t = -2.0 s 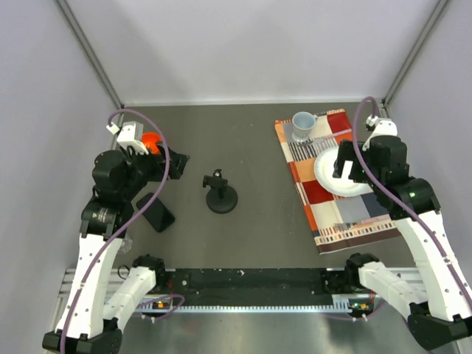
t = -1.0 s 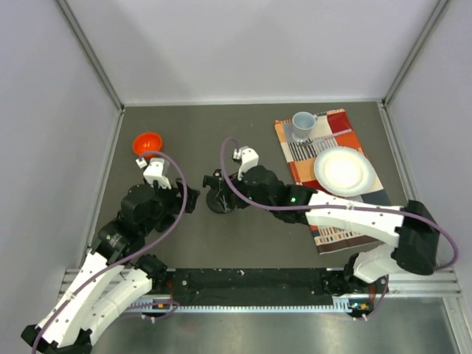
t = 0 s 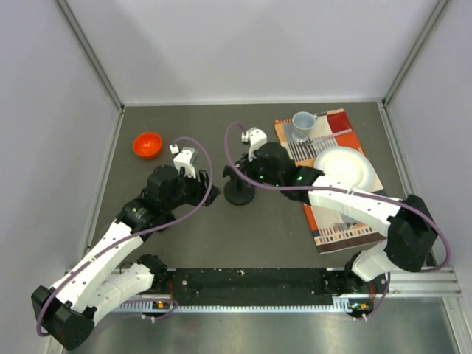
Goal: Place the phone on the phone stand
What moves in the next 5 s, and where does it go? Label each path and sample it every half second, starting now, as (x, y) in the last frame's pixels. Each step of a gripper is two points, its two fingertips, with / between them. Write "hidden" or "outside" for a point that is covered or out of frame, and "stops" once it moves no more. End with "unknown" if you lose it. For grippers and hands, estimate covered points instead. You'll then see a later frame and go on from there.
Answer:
black phone stand: (238, 185) (256, 184) stops
robot's left gripper: (207, 187)/(220, 190) (228, 178)/(241, 183) (237, 172)/(246, 176) (245, 168)/(247, 169) (244, 168)/(244, 168) (240, 169)/(240, 169) (239, 168)/(239, 168) (244, 170)/(244, 170) (236, 169)/(244, 171) (213, 166)/(235, 170) (139, 203)/(161, 189)
robot's right gripper: (241, 173)/(244, 170) (255, 174)/(266, 168) (270, 177)/(287, 175) (262, 182)/(276, 181) (257, 172)/(263, 171) (257, 174)/(267, 173) (261, 172)/(262, 172) (268, 173)/(269, 173) (258, 176)/(264, 175) (260, 182)/(278, 175) (268, 197)/(286, 188)

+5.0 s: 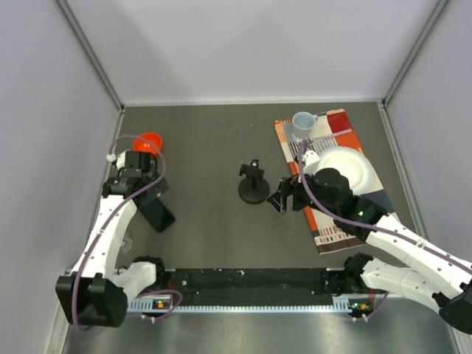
black phone: (156, 212) (156, 212) (156, 212) (156, 212) (156, 212) (183, 177) (236, 188) (258, 212) (260, 208) (264, 212) (266, 224)
robot's left gripper: (139, 204)/(161, 190) (145, 226)/(164, 210) (149, 226)/(167, 210) (150, 224)/(167, 208) (151, 223)/(165, 210) (166, 193)/(182, 184) (233, 191)/(250, 204) (244, 191)/(262, 206) (246, 190)/(264, 206) (244, 194)/(259, 209) (258, 210)/(259, 224)
robot's right gripper: (268, 197)/(286, 188) (270, 198)/(287, 188) (271, 201)/(288, 191) (272, 202)/(289, 191) (276, 200)/(295, 190) (277, 196)/(296, 188) (274, 192)/(292, 184) (272, 188)/(288, 181) (258, 190)/(268, 185) (273, 195)/(274, 194) (273, 218)/(273, 216)

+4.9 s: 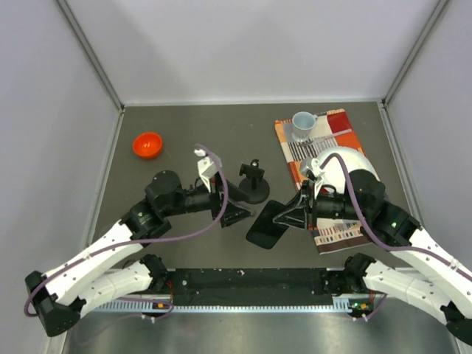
black phone: (268, 224) (262, 224) (260, 224) (255, 226) (251, 228) (251, 229) (251, 229) (251, 229) (253, 227) (266, 224) (288, 218)
robot's left gripper: (250, 197)/(256, 212) (261, 223)/(258, 236) (264, 228)/(263, 230) (258, 226)/(258, 228) (253, 232)/(253, 234) (253, 232)/(253, 234) (253, 232)/(253, 234) (253, 232)/(253, 234) (254, 231)/(254, 233) (245, 198)/(253, 212) (233, 175)/(242, 180)
robot's right gripper: (274, 216)/(274, 214) (271, 216)/(271, 214) (267, 215)/(267, 213) (267, 221)/(272, 203) (264, 223)/(266, 205) (260, 218)/(261, 208) (259, 219)/(259, 212) (258, 221)/(257, 217) (256, 217)/(256, 215) (267, 214)/(267, 213) (290, 209)/(292, 207)

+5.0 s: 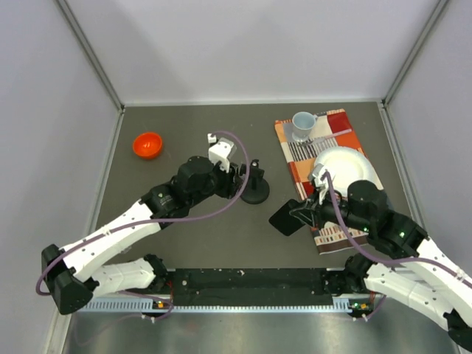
black phone: (288, 218) (291, 218) (292, 219) (292, 219) (291, 219) (288, 221) (279, 222) (251, 209) (242, 205) (239, 203) (238, 203)
black phone stand: (254, 183) (254, 183) (254, 183) (254, 183) (254, 183) (254, 184) (254, 192) (253, 206) (254, 209) stops
robot's left gripper: (233, 175)/(242, 180) (238, 175)/(245, 178) (240, 174)/(246, 177) (240, 171)/(243, 173) (240, 171)/(243, 172) (240, 171)/(241, 171) (242, 178)/(242, 178) (241, 188)/(241, 188) stops
robot's right gripper: (291, 209)/(292, 207) (294, 209)/(295, 208) (295, 211)/(297, 209) (295, 211)/(296, 209) (294, 211)/(295, 209) (291, 212)/(292, 211) (281, 216)/(281, 214) (254, 210)/(253, 208) (243, 204)/(242, 202) (239, 203)/(238, 201) (239, 204)/(238, 202)

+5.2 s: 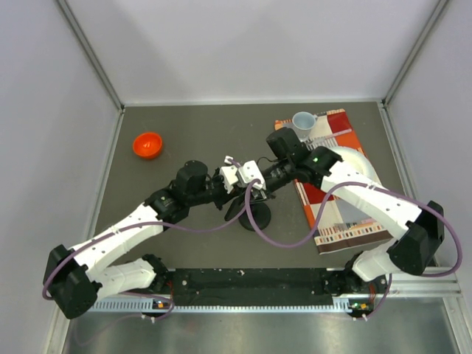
black phone: (237, 204) (238, 203) (240, 200) (246, 198) (245, 195) (251, 191) (269, 189) (256, 196) (253, 197) (254, 195) (256, 194)
black phone stand: (254, 209) (254, 209) (254, 209) (253, 208) (247, 203) (246, 202) hidden (257, 204) stops
robot's left gripper: (241, 191)/(241, 191) (240, 192)/(240, 192) (239, 191)/(239, 191) (238, 188)/(238, 188) (233, 181)/(233, 181) (231, 185)/(231, 185) (231, 188)/(231, 188) (214, 179)/(228, 186) (229, 189)/(239, 203) (238, 192)/(244, 207) (243, 191)/(247, 202)
robot's right gripper: (239, 204)/(238, 202) (239, 204)/(238, 202) (242, 200)/(242, 197) (252, 196)/(253, 194) (255, 187)/(257, 186) (252, 185)/(253, 183) (268, 187)/(270, 186) (259, 195)/(259, 194) stops

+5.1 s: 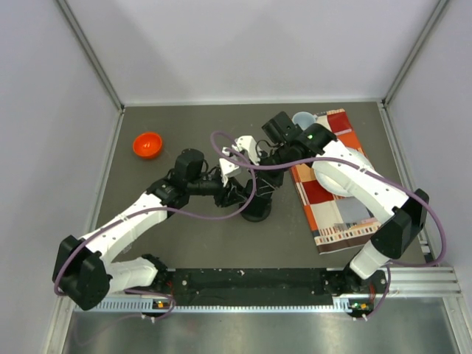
black phone: (256, 193) (256, 192) (254, 192) (253, 192) (251, 191) (251, 191) (251, 190) (251, 190) (251, 190) (249, 189) (246, 188)
robot's left gripper: (245, 191)/(247, 199) (245, 190)/(247, 198) (240, 187)/(243, 193) (236, 194)/(237, 196) (214, 190)/(226, 199) (192, 186)/(210, 191) (198, 186)/(214, 193) (217, 185)/(230, 194) (219, 187)/(232, 199) (216, 189)/(228, 203) (213, 192)/(226, 205)
robot's right gripper: (257, 193)/(257, 192) (257, 191)/(258, 189) (255, 187)/(255, 185) (252, 189)/(253, 187) (251, 189)/(251, 187) (245, 192)/(247, 182) (252, 202)/(262, 179) (259, 203)/(268, 193) (258, 194)/(266, 185) (252, 187)/(258, 178) (252, 179)/(253, 178)

